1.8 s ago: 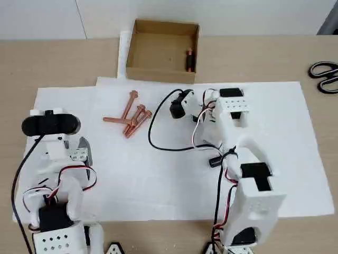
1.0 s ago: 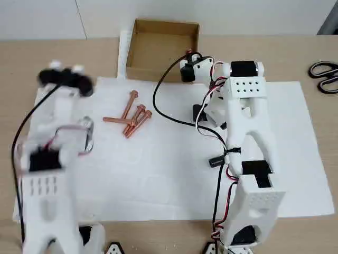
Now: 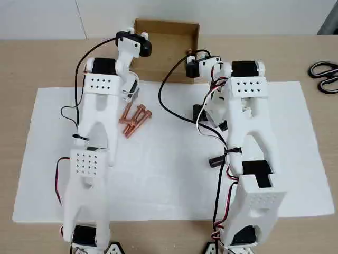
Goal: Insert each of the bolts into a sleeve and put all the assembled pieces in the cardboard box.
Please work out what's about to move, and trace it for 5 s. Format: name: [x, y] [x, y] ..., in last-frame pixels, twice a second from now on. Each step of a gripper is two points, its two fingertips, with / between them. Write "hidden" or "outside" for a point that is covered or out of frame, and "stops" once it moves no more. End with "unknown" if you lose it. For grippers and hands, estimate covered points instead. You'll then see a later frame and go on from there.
copper bolt: [128, 105] [128, 105] [128, 105] [128, 105] hidden hidden [119, 120] [117, 145] [114, 159] [115, 166] [115, 166]
left gripper: [118, 96]/[135, 99] [120, 101]/[136, 105] [123, 103]/[136, 107] [126, 103]/[133, 106] [125, 98]/[132, 101] [120, 91]/[127, 93] [117, 108]/[124, 110] [115, 141]/[122, 143] [113, 154]/[120, 157] [111, 158]/[123, 162] [110, 161]/[122, 166]

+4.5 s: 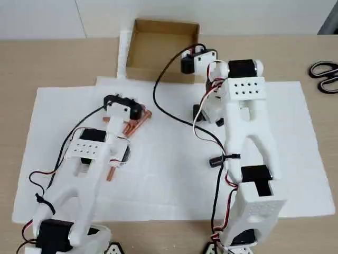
copper bolt: [115, 166] [115, 166] [115, 166] [113, 135] [112, 105] [115, 96] [119, 93] [123, 91] [152, 97] [163, 105] [169, 109]
black sleeve: hidden hidden hidden hidden [236, 112] [224, 121] [209, 132] [194, 143] [185, 147] [182, 147] [181, 147]
left gripper: [111, 158]/[123, 162] [110, 161]/[122, 166] [112, 162]/[119, 165] [110, 133]/[118, 135] [108, 104]/[116, 104] [110, 95]/[119, 95] [114, 91]/[124, 90] [118, 87]/[128, 86] [148, 94]/[159, 93] [158, 101]/[170, 100] [165, 104]/[176, 104]
right gripper: [211, 115]/[220, 110] [211, 115]/[220, 110] [211, 115]/[220, 110] [219, 115]/[230, 109] [228, 114]/[240, 108] [217, 123]/[230, 117] [202, 133]/[215, 128] [186, 144]/[200, 139] [176, 147]/[191, 141] [174, 147]/[188, 141] [173, 148]/[187, 141]

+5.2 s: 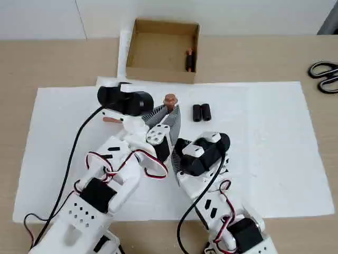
copper bolt: [170, 110] [172, 113] [175, 116] [176, 120] [175, 125] [176, 130] [177, 134] [178, 140] [178, 142] [181, 144] [183, 144]
black sleeve: [181, 147] [182, 147] [182, 147] [182, 147] [181, 147] [181, 147] [181, 146] [180, 146] [180, 146] [182, 147] [195, 141]
left gripper: [166, 105]/[177, 105] [168, 108]/[180, 108] [171, 111]/[182, 111] [172, 115]/[183, 116] [171, 121]/[183, 122] [171, 127]/[183, 128] [173, 130]/[185, 132] [172, 134]/[188, 137] [163, 137]/[183, 142] [132, 126]/[157, 130] [87, 123]/[116, 123]
right gripper: [173, 148]/[187, 141] [174, 148]/[188, 141] [174, 148]/[188, 141] [174, 148]/[188, 141] [174, 148]/[187, 141] [174, 148]/[187, 141] [174, 148]/[188, 141] [173, 148]/[187, 141] [173, 148]/[187, 141] [174, 147]/[189, 141] [187, 140]/[201, 136]

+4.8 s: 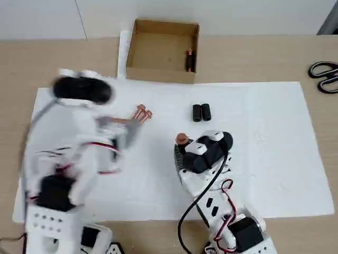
copper bolt: [183, 144] hidden [195, 44] hidden hidden hidden hidden [182, 59] stops
black sleeve: [184, 148] [211, 131] [194, 49] [183, 45] [177, 48] hidden hidden [182, 65] stops
left gripper: [110, 117]/[138, 120] [53, 132]/[83, 129] [58, 140]/[88, 137] [59, 140]/[88, 138] [59, 141]/[89, 138] [59, 141]/[89, 138] [59, 141]/[89, 138] [59, 141]/[89, 138] [59, 141]/[89, 138] [59, 141]/[89, 138] [61, 143]/[90, 141]
right gripper: [176, 147]/[190, 141] [204, 131]/[217, 127] [189, 51]/[201, 48] [178, 47]/[188, 45] [172, 50]/[183, 47] [171, 48]/[187, 45] [180, 46]/[198, 43] [197, 52]/[215, 50] [210, 87]/[227, 81] [212, 134]/[227, 123] [219, 165]/[227, 151]

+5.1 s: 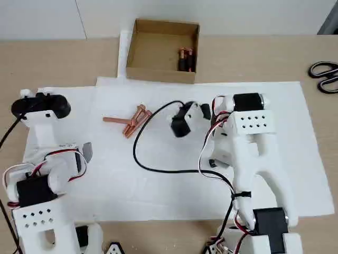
black sleeve: [218, 161] [218, 161] [218, 161] [218, 161] [218, 163] [217, 164] [215, 143] hidden hidden hidden hidden
black sleeve: hidden [197, 113] [197, 113] [197, 113] [197, 114] [199, 120] stops
black sleeve: [206, 112] [206, 112] [206, 112] [206, 112] [206, 114] [207, 120] stops
left gripper: [61, 144]/[90, 142] [61, 144]/[90, 142] [61, 144]/[90, 142] [61, 144]/[90, 142] [61, 144]/[90, 142] [61, 144]/[90, 142] [61, 144]/[91, 143] [63, 145]/[92, 144] [72, 138]/[100, 140] [99, 112]/[118, 122] [106, 110]/[112, 128]
right gripper: [221, 169]/[227, 154] [223, 170]/[226, 155] [221, 169]/[223, 154] [220, 171]/[221, 155] [219, 173]/[220, 158] [218, 169]/[220, 159] [216, 144]/[221, 135] [219, 124]/[227, 117] [220, 120]/[229, 114] stops

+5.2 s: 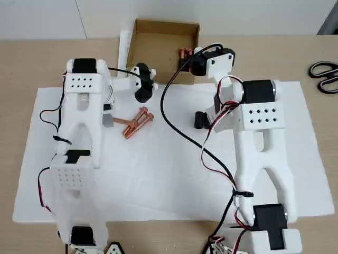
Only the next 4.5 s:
copper bolt: [121, 121] [122, 121] [122, 121] [123, 121] [126, 120] [116, 122] [106, 124] [105, 133] [111, 146] [111, 146]
left gripper: [108, 109]/[110, 127] [113, 111]/[114, 126] [118, 114]/[119, 126] [123, 116]/[122, 125] [125, 117]/[125, 124] [114, 119]/[117, 125] [104, 122]/[109, 125] [102, 131]/[109, 134] [108, 143]/[117, 146] [108, 143]/[116, 146]

